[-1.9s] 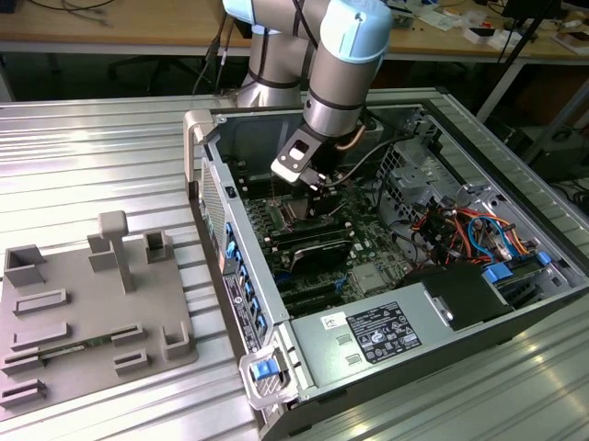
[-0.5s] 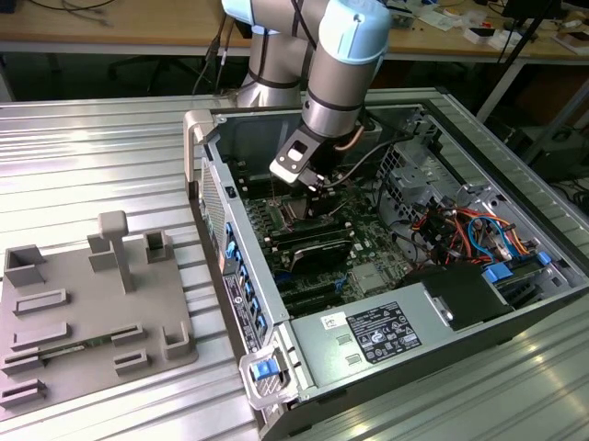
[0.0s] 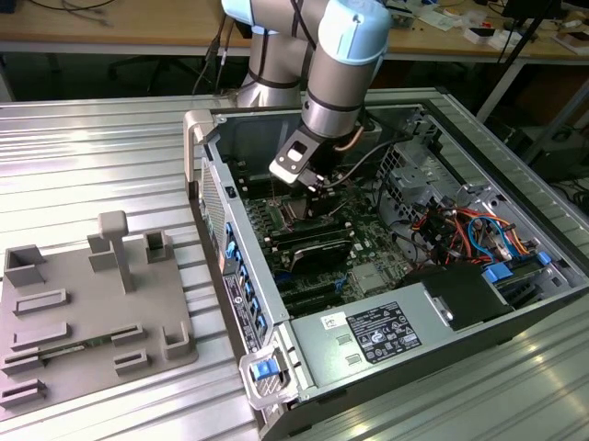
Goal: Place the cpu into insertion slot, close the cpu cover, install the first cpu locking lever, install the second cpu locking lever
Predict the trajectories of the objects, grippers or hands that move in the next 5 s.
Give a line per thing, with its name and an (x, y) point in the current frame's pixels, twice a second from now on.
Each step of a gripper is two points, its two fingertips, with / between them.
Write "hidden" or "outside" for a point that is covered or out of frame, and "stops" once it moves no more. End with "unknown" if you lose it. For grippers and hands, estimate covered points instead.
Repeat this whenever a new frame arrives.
gripper: (312, 215)/(300, 193) (311, 215)/(299, 193) (310, 216)/(299, 194) (310, 217)/(298, 194) (309, 217)/(298, 195) (309, 216)/(297, 194) (309, 216)/(297, 194) (309, 216)/(297, 194) (310, 216)/(297, 191) (307, 203)/(302, 194) (305, 199)/(304, 197)

